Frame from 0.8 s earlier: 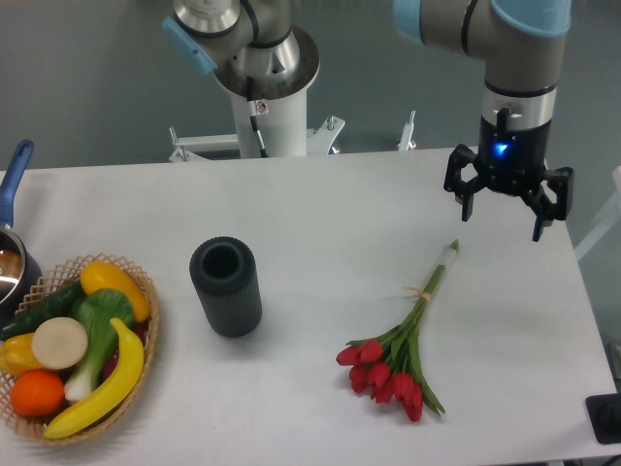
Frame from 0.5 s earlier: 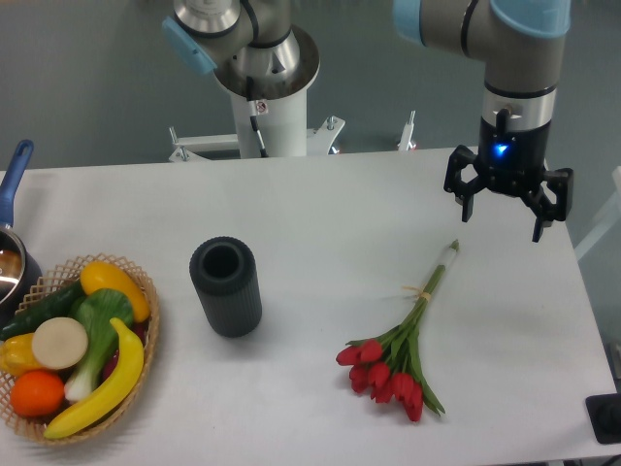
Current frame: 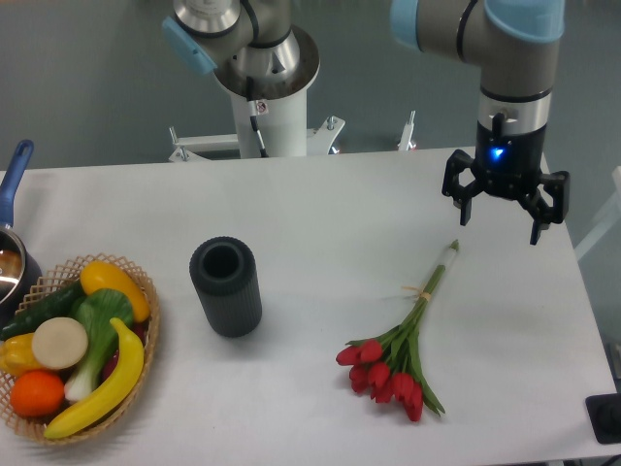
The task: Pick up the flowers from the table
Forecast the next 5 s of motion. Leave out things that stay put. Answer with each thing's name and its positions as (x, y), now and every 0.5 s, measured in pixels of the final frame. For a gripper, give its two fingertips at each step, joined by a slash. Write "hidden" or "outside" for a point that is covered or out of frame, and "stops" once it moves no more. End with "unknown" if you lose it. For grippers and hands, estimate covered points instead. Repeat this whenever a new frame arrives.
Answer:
gripper: (530, 238)/(466, 221) (516, 261)/(453, 247) (478, 307)/(420, 287) (456, 322)/(403, 299) (442, 335)/(395, 310) (430, 329)/(384, 303) (431, 332)/(387, 307) (430, 334)/(386, 308) (418, 334)/(384, 314) (409, 332)/(392, 321) (410, 329)/(396, 321)

